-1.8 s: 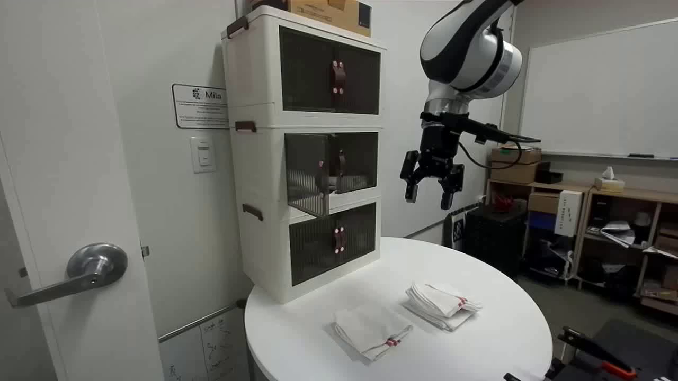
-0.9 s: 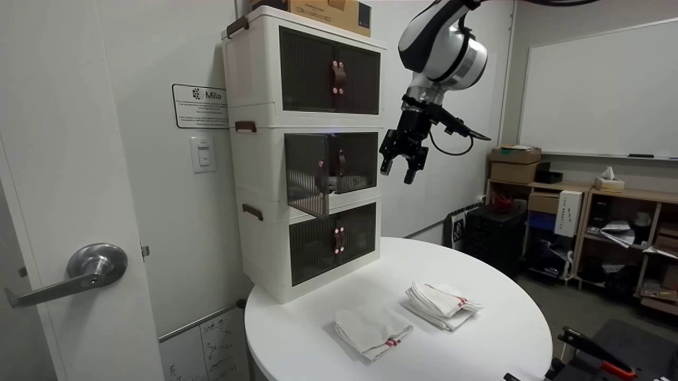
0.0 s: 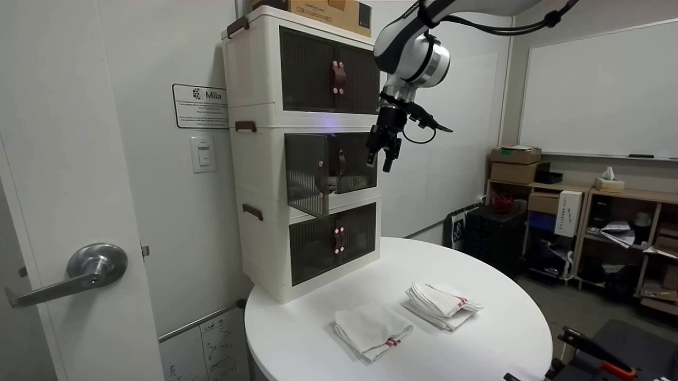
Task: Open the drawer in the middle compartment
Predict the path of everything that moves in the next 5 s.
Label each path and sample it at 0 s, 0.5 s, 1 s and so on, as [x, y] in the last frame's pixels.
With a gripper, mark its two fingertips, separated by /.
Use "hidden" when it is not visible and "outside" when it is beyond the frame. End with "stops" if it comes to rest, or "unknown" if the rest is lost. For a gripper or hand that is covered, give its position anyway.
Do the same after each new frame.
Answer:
gripper: [386, 172]/[372, 169] [387, 174]/[373, 171] [366, 172]/[354, 171] [363, 163]/[356, 158] [351, 159]/[353, 154] [355, 161]/[359, 156] [355, 165]/[358, 161] [346, 168]/[349, 165] [340, 167]/[344, 164] [337, 169]/[343, 165] [341, 171]/[349, 166]

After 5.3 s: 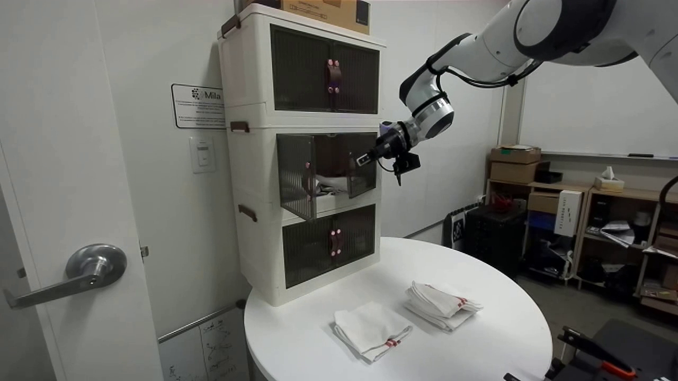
ribbed translucent cabinet door with brown handle: [362, 163] [364, 164] [364, 164] [364, 164] [364, 164] [364, 164] [364, 164] [364, 164] [366, 164] [372, 165] [390, 165]
gripper: [349, 172]/[358, 166] [364, 164]/[369, 159] [386, 146]/[382, 138] [368, 138]/[358, 122] [368, 109]/[349, 98] [365, 119]/[341, 111] [369, 135]/[344, 129] [376, 138]/[350, 134] [375, 151]/[349, 148] [398, 142]/[371, 141] [419, 148]/[392, 148]

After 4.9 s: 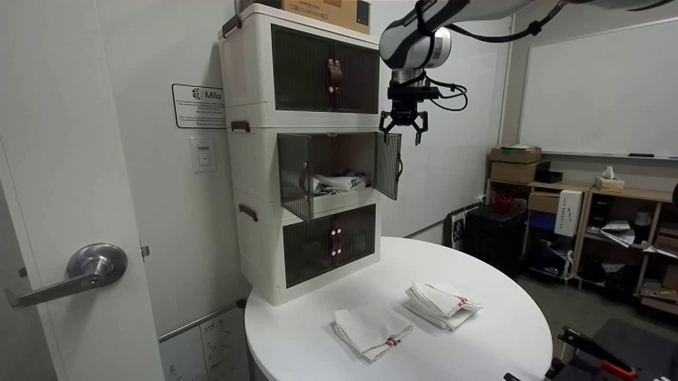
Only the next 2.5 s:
gripper: [416, 145]/[389, 145] [431, 149]/[407, 150] [412, 137]/[393, 132] [398, 100]/[382, 86] [368, 111]/[354, 96] [357, 153]/[339, 151]

